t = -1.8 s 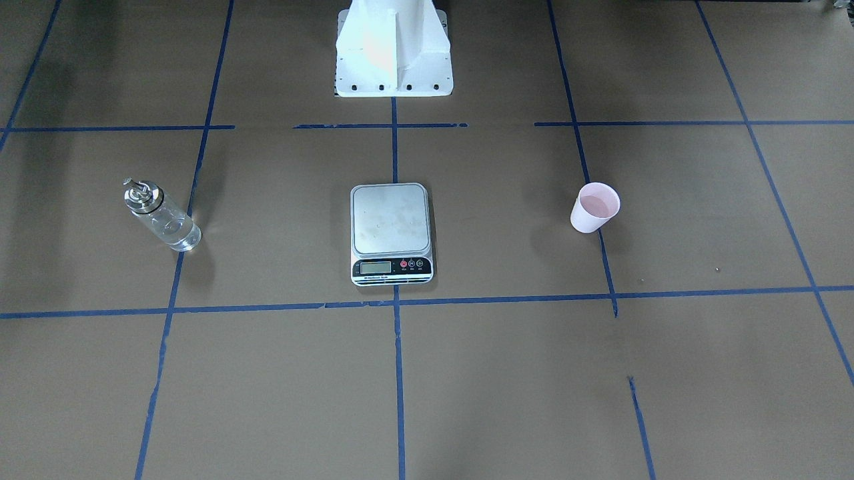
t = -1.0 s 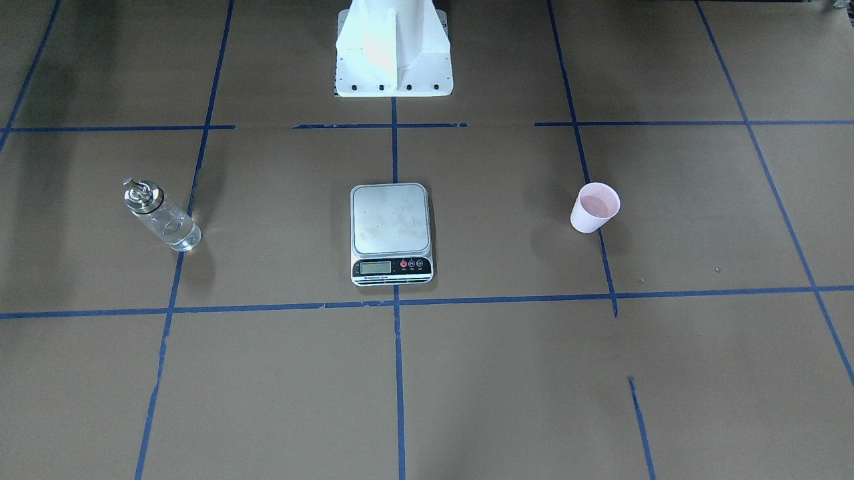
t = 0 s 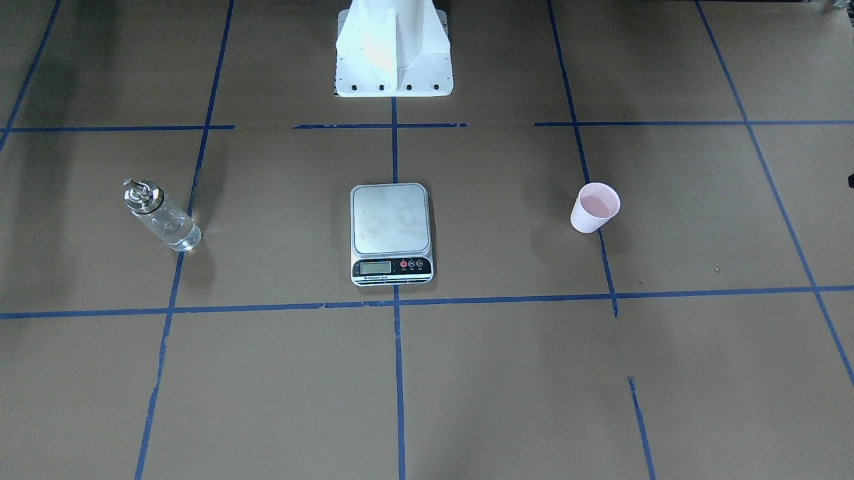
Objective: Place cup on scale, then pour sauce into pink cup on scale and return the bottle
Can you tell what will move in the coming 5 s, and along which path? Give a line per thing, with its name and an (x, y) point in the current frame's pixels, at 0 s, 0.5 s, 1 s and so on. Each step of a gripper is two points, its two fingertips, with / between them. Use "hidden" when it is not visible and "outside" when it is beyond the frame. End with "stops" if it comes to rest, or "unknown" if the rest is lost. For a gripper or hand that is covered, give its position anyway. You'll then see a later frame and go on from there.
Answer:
pink cup: (594, 208) (594, 208) (594, 208) (594, 208) (594, 208) (594, 208) (593, 209) (547, 204) (482, 197) (427, 194) (405, 201)
robot's left gripper: outside/(831, 186) (755, 224)/(708, 209) (679, 221)/(633, 212) (648, 213)/(604, 205) (633, 209)/(595, 202) (624, 210)/(600, 206) (611, 209)/(610, 209) (589, 208)/(588, 207) (503, 193)/(501, 193) (429, 190)/(428, 190) (408, 200)/(407, 200)

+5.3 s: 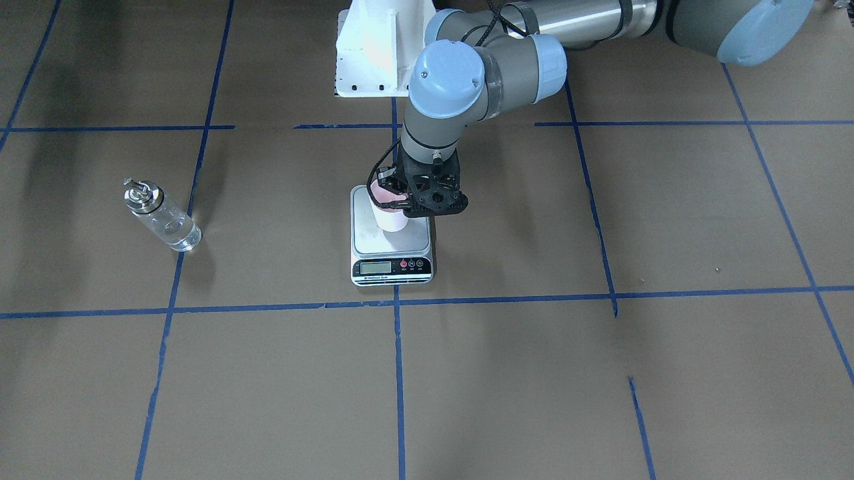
robot's left gripper: (408, 201)/(407, 201) (407, 203)/(406, 203) (407, 209)/(406, 209) (413, 208)/(402, 209) (458, 164)/(410, 160) (496, 158)/(446, 154) (527, 175)/(476, 173) (580, 195)/(527, 192) (592, 200)/(540, 198) (597, 199)/(544, 198) (598, 195)/(545, 195)
robot's right gripper: outside outside outside outside outside (61, 172)/(8, 193) (134, 159)/(86, 177) (184, 172)/(136, 184) (183, 191)/(133, 197) (180, 198)/(127, 201) (191, 204)/(139, 207)

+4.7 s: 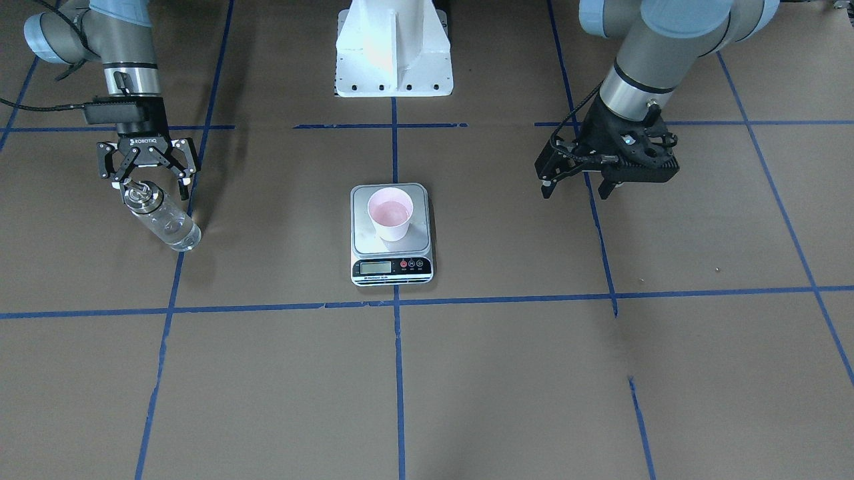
clear glass bottle with metal spout: (164, 217) (164, 217) (164, 217) (164, 217) (164, 217) (163, 217) (166, 214) (179, 201) (207, 196) (244, 195) (280, 195)
robot's left gripper: (597, 199)/(545, 198) (599, 192)/(546, 192) (603, 187)/(549, 189) (605, 182)/(551, 184) stops
robot's right gripper: (183, 199)/(131, 202) (193, 205)/(141, 208) (196, 212)/(144, 215) (189, 217)/(137, 218) (197, 227)/(147, 227) (195, 232)/(144, 232) (186, 236)/(150, 236) (200, 223)/(162, 225) (224, 217)/(186, 219) (282, 218)/(243, 219) (295, 218)/(257, 217)

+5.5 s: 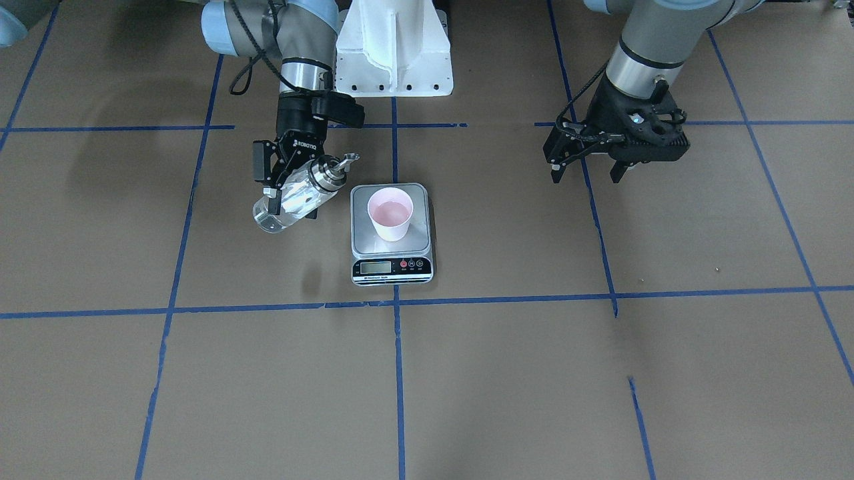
clear glass bottle with metal spout: (302, 195) (299, 202) (296, 208) stops
robot's right gripper: (309, 217)/(277, 215) (302, 221)/(275, 215) (295, 228)/(273, 222) (287, 234)/(273, 227) (283, 235)/(276, 228) (282, 234)/(282, 227) (278, 233)/(284, 226) stops

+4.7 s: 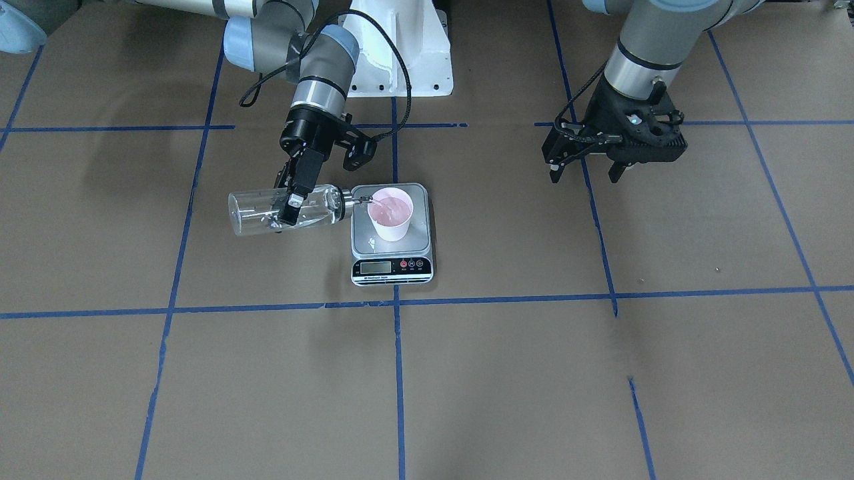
clear glass bottle with metal spout: (292, 208) (290, 208) (287, 209) (284, 209) (264, 206) (228, 206) (190, 207) (159, 208) stops
robot's right gripper: (275, 230)/(287, 223) (274, 231)/(279, 222) (276, 234)/(269, 223) (281, 233)/(262, 222) (274, 232)/(240, 222) (241, 231)/(201, 226) (193, 231)/(157, 227) (180, 233)/(145, 228) (184, 234)/(149, 229) stops

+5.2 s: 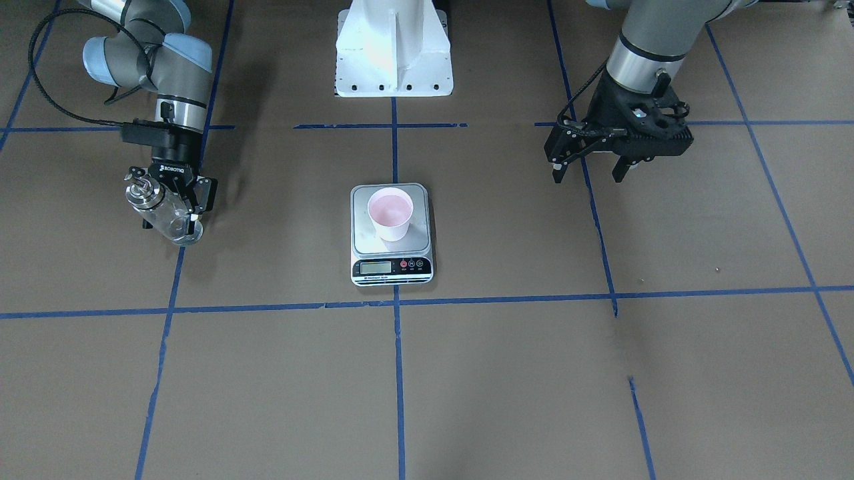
robot's left gripper: (612, 182)/(556, 183) (611, 181)/(556, 181) (612, 180)/(556, 180) (612, 178)/(557, 179) (613, 180)/(557, 181) (619, 188)/(562, 185) (633, 194)/(575, 189) (713, 206)/(650, 193) (826, 219)/(770, 201) outside outside
robot's right gripper: (186, 234)/(151, 229) (194, 228)/(145, 221) (194, 215)/(145, 209) (192, 192)/(142, 188) (171, 175)/(121, 170) (156, 174)/(103, 169) (126, 180)/(71, 176) (74, 188)/(13, 189) outside outside outside

